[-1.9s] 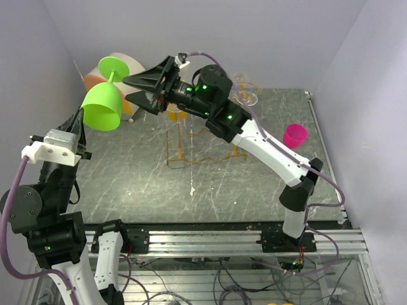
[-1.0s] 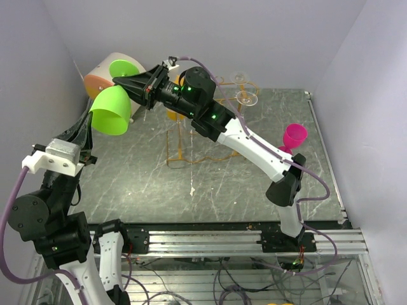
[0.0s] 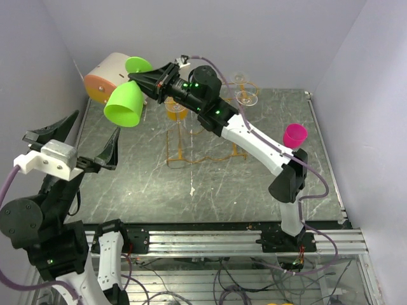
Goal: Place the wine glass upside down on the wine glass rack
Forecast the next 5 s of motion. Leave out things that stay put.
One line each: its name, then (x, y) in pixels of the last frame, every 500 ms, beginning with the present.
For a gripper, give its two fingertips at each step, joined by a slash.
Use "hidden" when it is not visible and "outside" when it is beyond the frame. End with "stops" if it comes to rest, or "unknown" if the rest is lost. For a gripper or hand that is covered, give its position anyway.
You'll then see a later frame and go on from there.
green wine glass: (127, 95) (163, 104) (192, 121) (221, 139) (227, 135) (227, 130) (224, 126) (223, 124) (224, 124) (222, 120) (222, 118)
robot's left gripper: (76, 109)/(115, 124) (40, 104)/(84, 108) (73, 103)/(104, 108) (90, 101)/(114, 106) (92, 105)/(115, 110) (93, 105)/(115, 111) (93, 105)/(116, 110) (95, 106)/(117, 112) (96, 108)/(117, 113) stops
robot's right gripper: (129, 78)/(129, 79) (163, 82)/(163, 82) (215, 113)/(216, 112) (227, 129)/(229, 128) (225, 118)/(227, 117) (223, 115)/(224, 114) (221, 111)/(223, 110) (222, 107)/(224, 106) (223, 108)/(224, 108) (221, 107)/(225, 106) (218, 113)/(238, 108)

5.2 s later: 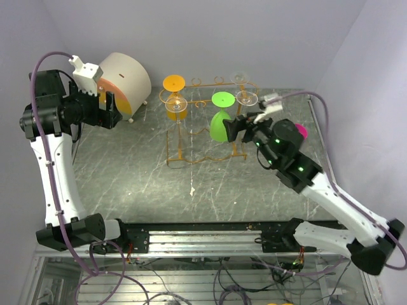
pink wine glass: (292, 140) (292, 140) (292, 140) (291, 140) (291, 134) (300, 111) (295, 77) (239, 78) (184, 78) (168, 78) (161, 77)
robot's left gripper: (100, 109)/(122, 116) (98, 106)/(121, 111) (102, 104)/(124, 107) (109, 110)/(128, 114) (111, 114)/(130, 117) (113, 109)/(133, 113) (135, 78)/(140, 76) (146, 56)/(149, 52) (151, 62)/(153, 56) (154, 67)/(156, 60) (155, 68)/(157, 62)
robot's right gripper: (225, 119)/(247, 112) (282, 116)/(307, 126) (309, 130)/(323, 144) (305, 138)/(313, 146) (301, 141)/(301, 142) (330, 116)/(331, 117) (314, 64)/(314, 64) (211, 55)/(212, 55) (188, 85)/(189, 84) (185, 84)/(186, 83) (177, 83)/(178, 83)

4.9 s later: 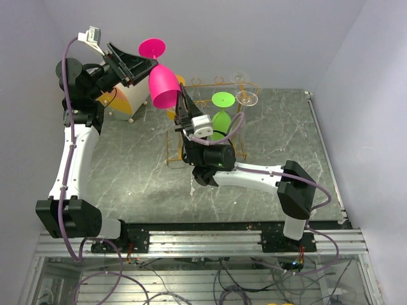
pink wine glass: (161, 76) (161, 77) (161, 78) (161, 80) (151, 87) (149, 88) (152, 88) (154, 89) stops
robot's right gripper: (178, 83)/(180, 83) (175, 85)/(176, 85) (177, 88)/(178, 87) (174, 96)/(175, 95) (164, 104)/(166, 103) (162, 104)/(163, 103) (163, 104)/(164, 103) (169, 102)/(170, 101) (170, 102)/(172, 101) stops

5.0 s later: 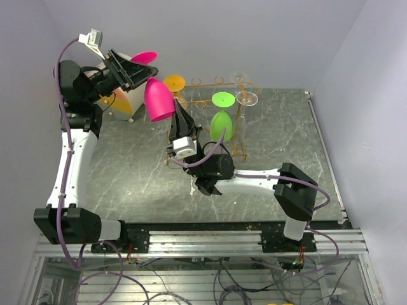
pink wine glass: (156, 90) (156, 90) (157, 90) (155, 95) (182, 136) (195, 138) (200, 132) (201, 130) (200, 129) stops
robot's left gripper: (155, 72)/(157, 69) (155, 74)/(156, 73) (153, 72)/(154, 71) (149, 67)/(151, 68) (195, 124)/(196, 125) (201, 124)/(203, 125) (207, 116)/(208, 117) (206, 113)/(208, 114) (202, 112)/(204, 112) (202, 110)/(204, 111) (199, 111)/(204, 112)
robot's right gripper: (173, 100)/(174, 99) (173, 99)/(175, 99) (171, 100)/(179, 97) (183, 110)/(215, 97) (252, 94)/(287, 83) (243, 114)/(274, 104) (265, 120)/(294, 111) (267, 123)/(296, 115) stops

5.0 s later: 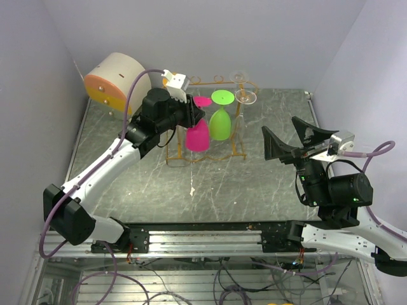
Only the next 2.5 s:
robot's left gripper: (199, 111)/(204, 112) (196, 113)/(202, 115) (194, 107)/(201, 109) (194, 107)/(201, 109) (194, 116)/(200, 119) (178, 107)/(190, 119)
robot's right gripper: (264, 125)/(293, 116) (259, 126)/(287, 116) (258, 127)/(286, 117) (257, 128)/(285, 117) (253, 128)/(281, 116) (252, 115)/(283, 114)

